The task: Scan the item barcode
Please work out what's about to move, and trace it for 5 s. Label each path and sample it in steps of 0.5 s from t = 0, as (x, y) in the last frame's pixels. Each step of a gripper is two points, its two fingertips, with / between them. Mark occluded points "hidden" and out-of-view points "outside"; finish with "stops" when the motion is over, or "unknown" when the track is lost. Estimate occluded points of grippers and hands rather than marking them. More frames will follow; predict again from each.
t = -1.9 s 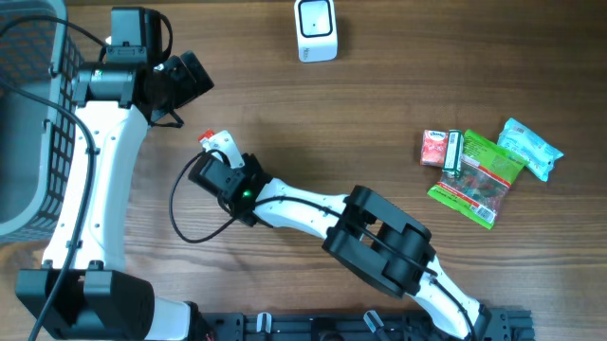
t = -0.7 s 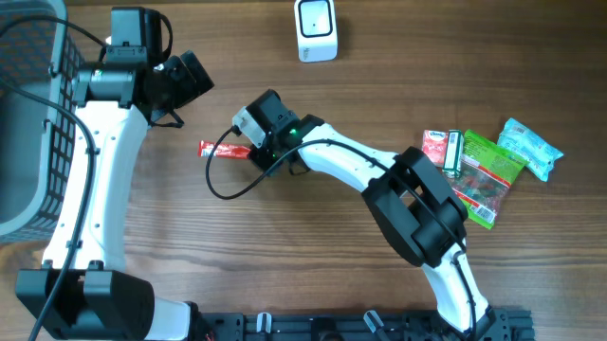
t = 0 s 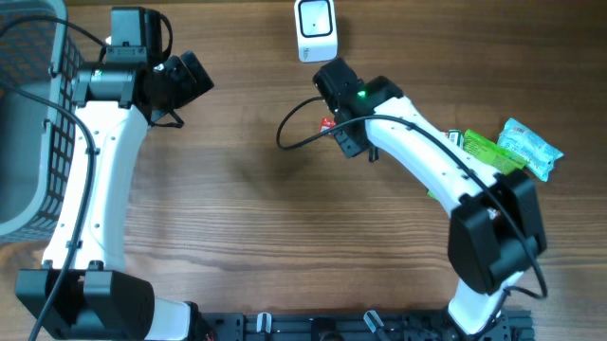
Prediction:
red stick packet: (352, 129) (366, 88) hidden hidden (319, 12) (310, 20) (306, 31) hidden (409, 93) (402, 131) (398, 154)
robot's right gripper: (363, 135)/(365, 134) (392, 96)/(395, 95) (412, 56)/(415, 55) outside (329, 21)/(329, 19) (323, 37)/(323, 36) (321, 44)/(321, 43) outside (430, 112)/(432, 111) (413, 151)/(460, 147) (405, 117)/(452, 116)

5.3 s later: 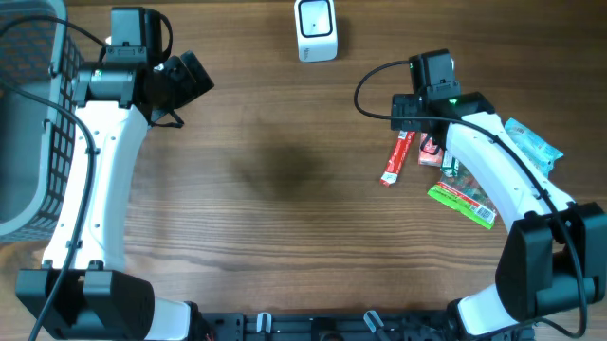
robot's right gripper: (404, 110)/(451, 111) (404, 110)/(451, 111) (407, 103)/(456, 104) (480, 75)/(548, 87) (512, 164)/(578, 175) (514, 172)/(575, 169) (476, 166)/(532, 164) (440, 170)/(490, 173) (436, 172)/(489, 171) stops

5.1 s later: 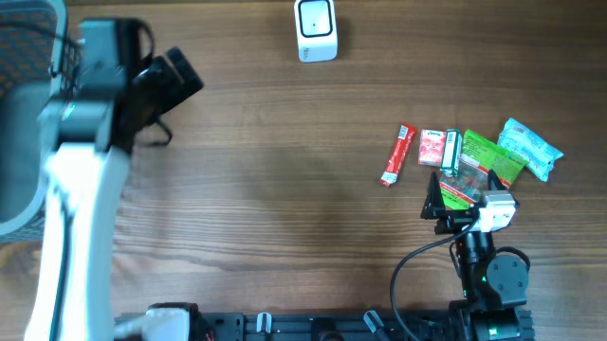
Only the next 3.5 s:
robot's left gripper: (142, 100)/(188, 70) (68, 225)/(128, 196) (81, 251)/(135, 237) (99, 171)/(150, 169) (148, 181)/(190, 170) (158, 181)/(209, 180) stops

